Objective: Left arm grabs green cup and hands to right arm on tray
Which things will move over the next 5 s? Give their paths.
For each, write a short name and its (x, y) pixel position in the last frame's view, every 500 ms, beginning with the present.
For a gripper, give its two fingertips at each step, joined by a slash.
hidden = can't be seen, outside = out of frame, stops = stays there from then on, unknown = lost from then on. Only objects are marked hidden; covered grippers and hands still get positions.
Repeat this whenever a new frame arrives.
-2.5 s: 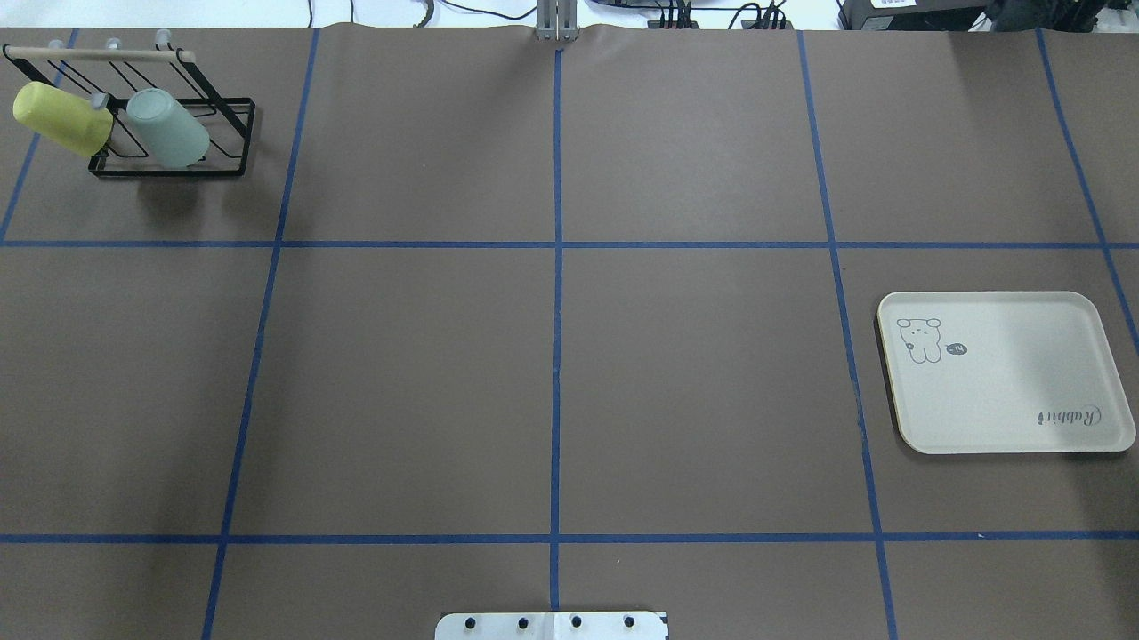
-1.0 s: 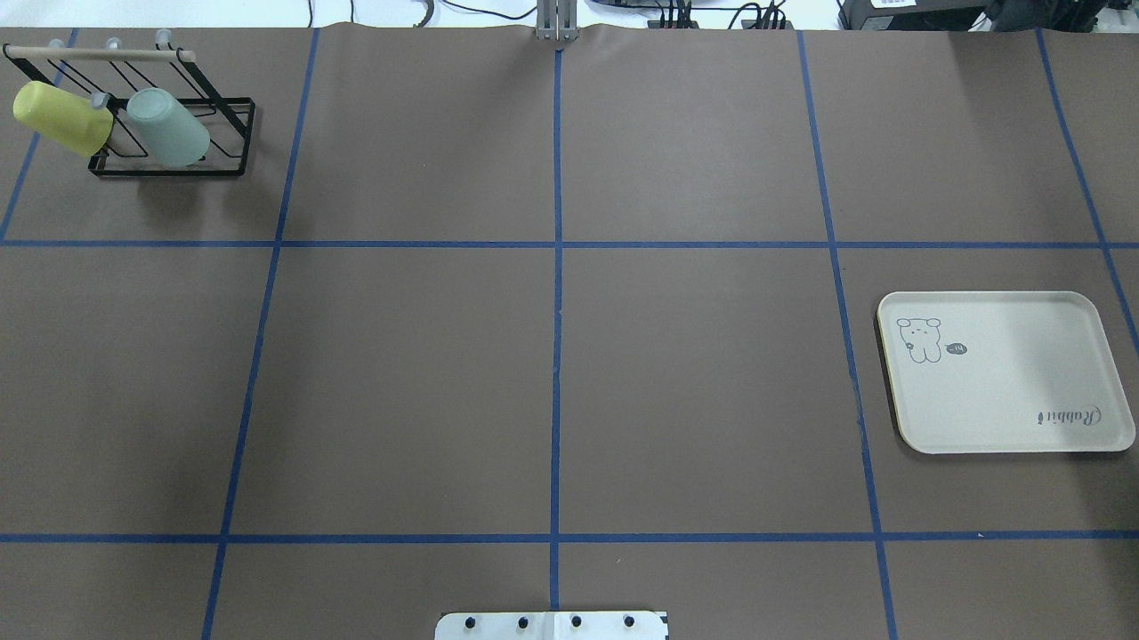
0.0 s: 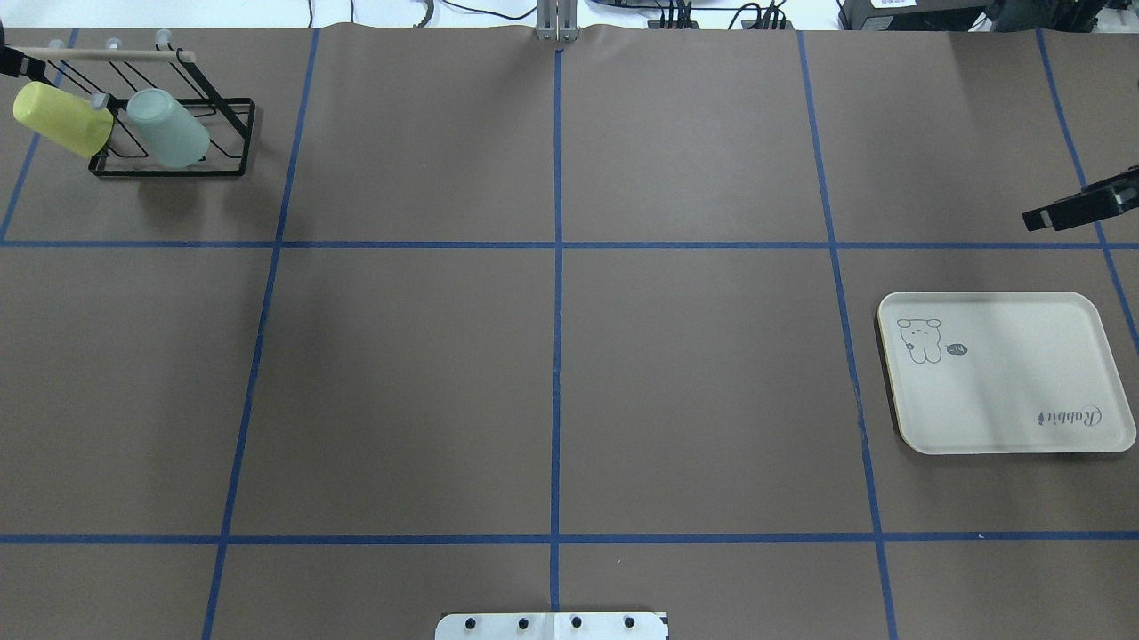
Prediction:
pale green cup: (167, 128) (167, 128) (167, 128) (167, 128) (166, 125) (156, 107) (147, 89) (114, 59) (128, 45) (227, 67) (321, 79)
robot's left gripper: outside/(40, 67) (68, 53)/(132, 74) (101, 83)/(165, 106) (132, 99)/(193, 123) (136, 105)/(191, 127) (136, 99)/(179, 116) (101, 62)/(146, 79) (32, 18)/(79, 33) (90, 28)/(136, 31) (187, 61)/(228, 45) (290, 83)/(325, 49)
robot's right gripper: (1037, 222)/(1091, 197) (982, 215)/(1035, 193) (979, 216)/(1032, 193) (979, 216)/(1032, 194) (978, 216)/(1031, 193) (978, 215)/(1031, 192) (978, 215)/(1031, 192) (970, 208)/(1022, 186) (903, 165)/(953, 157) (853, 93)/(887, 112) (796, 86)/(798, 115)

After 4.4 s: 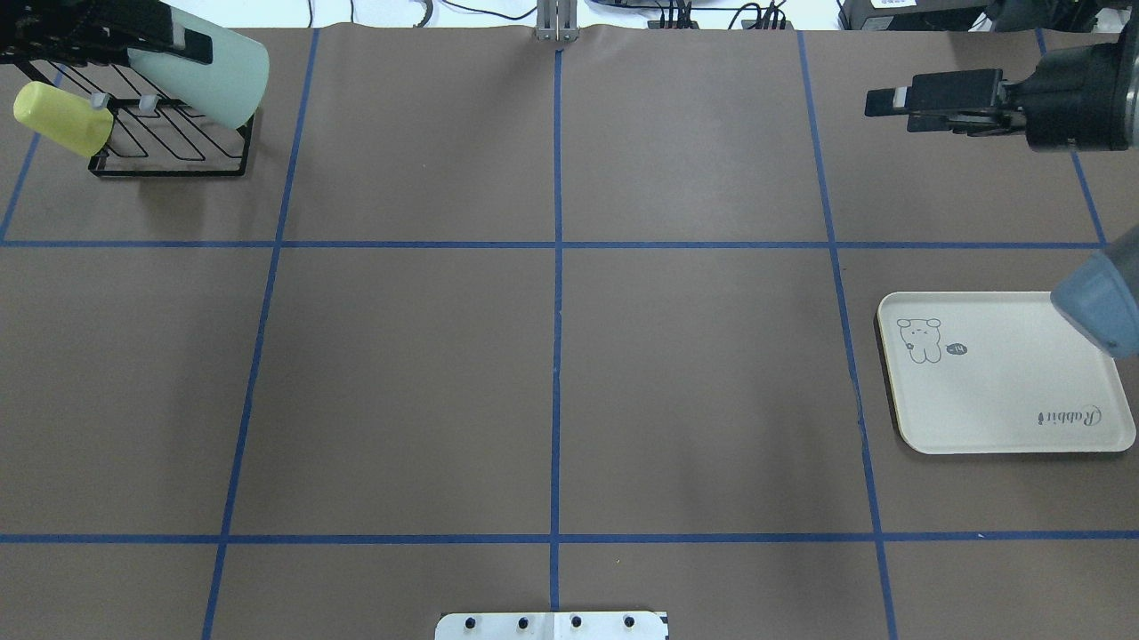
pale green cup: (201, 68) (294, 66) (395, 131) (474, 189) (495, 188) (520, 157) (531, 143) (533, 144) (535, 146) (543, 160) (547, 168)
robot's left gripper: (162, 57)/(206, 47) (259, 68)/(294, 35) (374, 126)/(411, 90) (442, 204)/(470, 175) (463, 195)/(482, 157) (490, 164)/(512, 120) (497, 151)/(521, 105) (496, 150)/(520, 104) (501, 156)/(526, 111) (512, 175)/(538, 133) (515, 181)/(541, 139)
robot's right gripper: (870, 109)/(910, 121) (814, 86)/(824, 113) (755, 77)/(731, 114) (786, 68)/(722, 118) (743, 93)/(685, 141) (664, 119)/(628, 162) (652, 139)/(616, 180) (654, 138)/(616, 179) (641, 122)/(605, 166) (616, 104)/(588, 153) (602, 104)/(581, 145)

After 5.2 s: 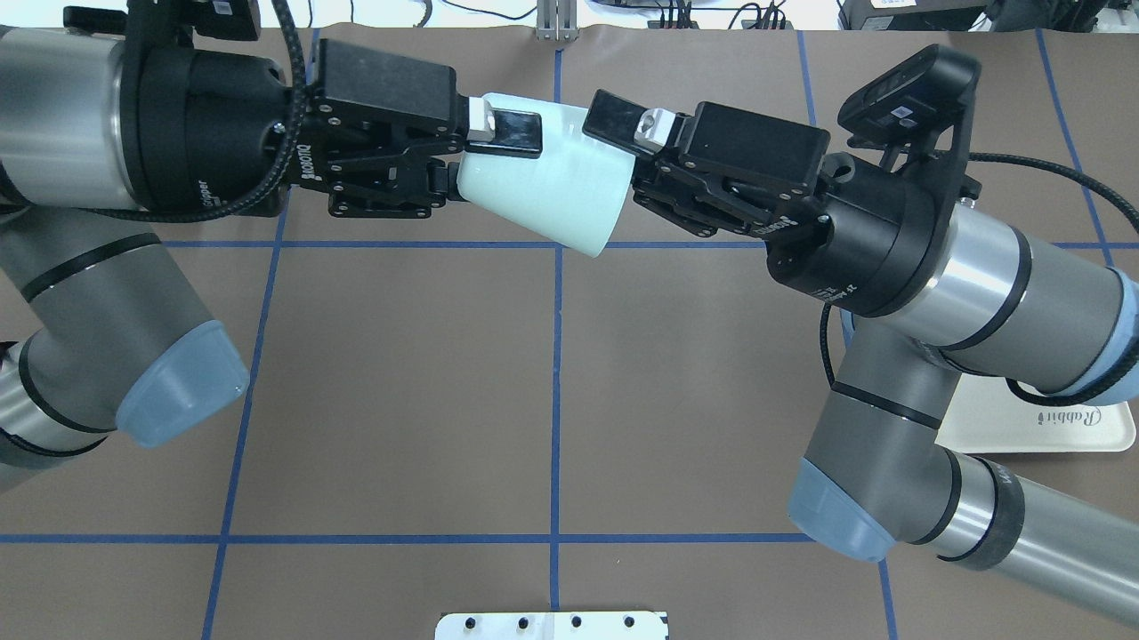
pale green cup: (548, 171) (560, 163) (571, 154) (602, 137) (701, 103) (816, 110) (931, 122) (1028, 168) (1086, 240) (1107, 276) (1092, 294)
robot's left gripper: (515, 182)/(541, 140) (514, 185)/(542, 141) (497, 186)/(531, 125) (490, 188)/(524, 129) (465, 199)/(503, 157) (406, 201)/(463, 186) (240, 170)/(307, 179) (7, 144)/(81, 175) outside outside outside
robot's right gripper: (590, 109)/(577, 137) (580, 116)/(577, 123) (601, 117)/(599, 121) (621, 96)/(621, 99) (689, 68)/(690, 71) (882, 35)/(884, 38) (974, 92)/(978, 94) (1038, 192)/(1042, 192) (1086, 247)/(1090, 246) (1093, 261)/(1097, 261) (1066, 288)/(1070, 287)

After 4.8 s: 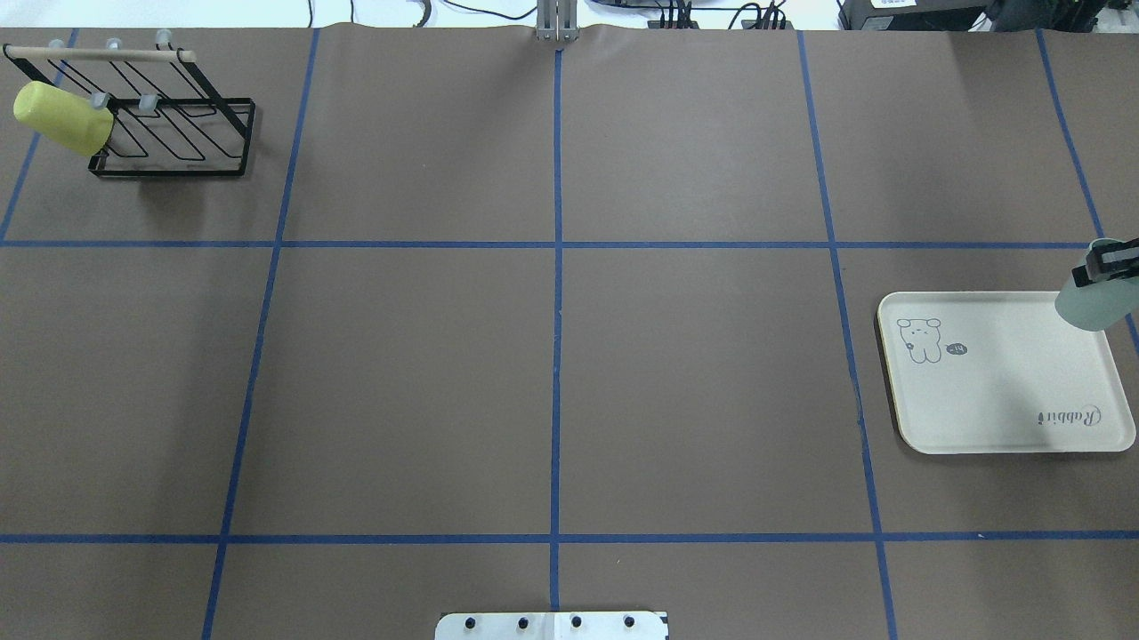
pale green cup: (1100, 286) (1084, 304) (1052, 310) (1055, 315) (1034, 326) (1028, 333) stops
robot's right gripper: (1081, 275)/(1085, 274) (1048, 299)/(1052, 299) (1021, 301)/(1025, 301) (1032, 304)/(1037, 304) (1007, 315)/(1011, 316) (999, 322)/(1014, 324) (972, 322)/(1041, 326) (1015, 316)/(1094, 310) (1130, 304)/outside outside outside

